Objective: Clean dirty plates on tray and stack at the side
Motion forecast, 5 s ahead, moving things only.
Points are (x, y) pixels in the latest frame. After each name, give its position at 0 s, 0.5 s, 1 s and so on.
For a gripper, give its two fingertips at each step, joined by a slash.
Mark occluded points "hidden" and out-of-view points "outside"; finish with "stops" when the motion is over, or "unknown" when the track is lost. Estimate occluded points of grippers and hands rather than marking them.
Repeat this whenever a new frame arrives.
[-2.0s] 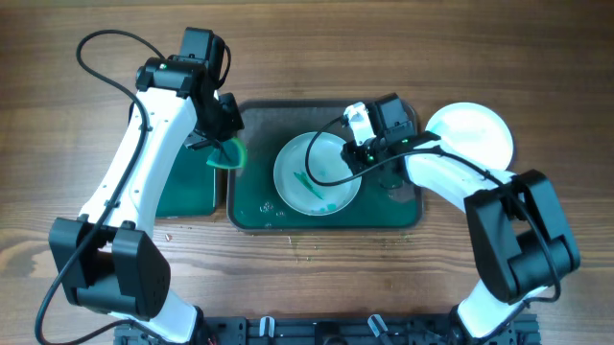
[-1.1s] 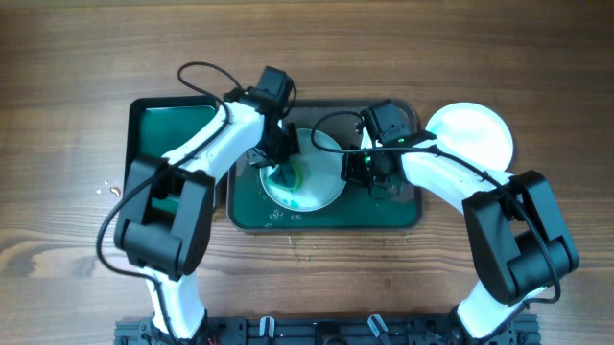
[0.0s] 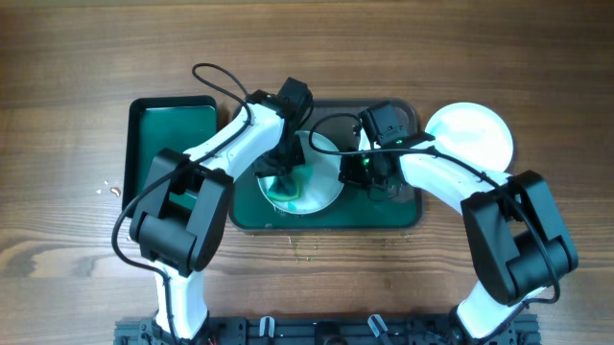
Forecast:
white plate with green smear: (300, 172) (301, 171) (301, 171) (299, 173) (300, 173) (317, 173) (364, 152) (380, 135) (374, 135) (365, 138) (356, 141)
green sponge: (283, 187) (294, 175) (306, 173) (317, 182) (273, 169) (255, 148) (256, 141) (260, 141) (237, 145) (208, 150) (180, 156)
robot's left gripper: (280, 172)/(280, 172) (321, 163)/(321, 163) (267, 166)/(268, 166) (321, 175)/(321, 175) (269, 160)/(270, 160) (251, 129)/(251, 129) (255, 123)/(255, 123) (260, 124)/(260, 124) (260, 124)/(260, 124) (253, 133)/(253, 133) (185, 130)/(185, 130)
robot's right gripper: (341, 178)/(341, 178) (342, 177)/(342, 177) (340, 178)/(340, 178) (340, 179)/(340, 179) (340, 179)/(340, 179) (355, 177)/(356, 177) (412, 150)/(412, 150) (418, 139)/(418, 139) (416, 123)/(417, 123) (398, 133)/(398, 133) (397, 140)/(398, 140)

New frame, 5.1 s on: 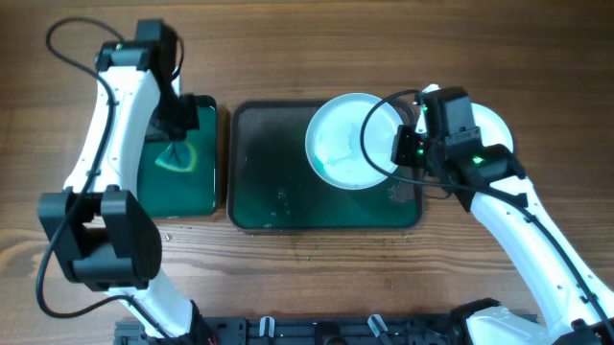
white plate with green smear: (355, 141) (369, 129) (418, 122) (479, 130) (471, 141) stops
green sponge: (177, 156) (178, 166) (178, 173) (178, 173) (178, 173) (178, 173) (178, 173) (178, 173) (178, 173) (178, 172) (179, 168)
robot's left gripper: (179, 137)/(180, 137) (167, 163)/(191, 160) (149, 128)/(200, 124) (167, 134)/(219, 134) (167, 134)/(219, 134) (167, 134)/(219, 134) (167, 134)/(219, 134) (167, 134)/(219, 134) (167, 134)/(219, 134) (166, 134)/(218, 134) (142, 136)/(201, 137)
robot's right gripper: (401, 139)/(401, 139) (396, 139)/(397, 139) (480, 124)/(481, 125) (515, 160)/(515, 161) (502, 149)/(518, 164) (494, 180)/(537, 203) (462, 170)/(524, 156) (428, 179)/(476, 169) (425, 182)/(468, 175) stops

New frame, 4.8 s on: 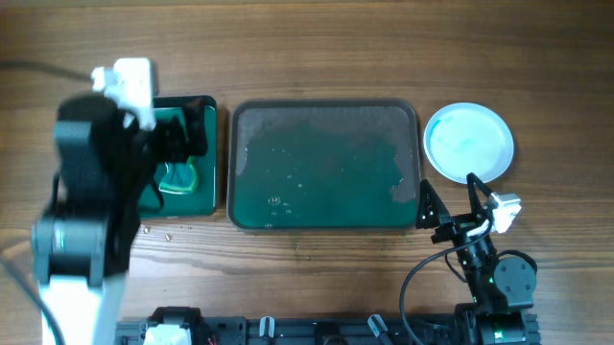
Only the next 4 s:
robot's left gripper: (137, 102)/(199, 103) (155, 167)/(211, 171) (160, 179)/(214, 182) stops

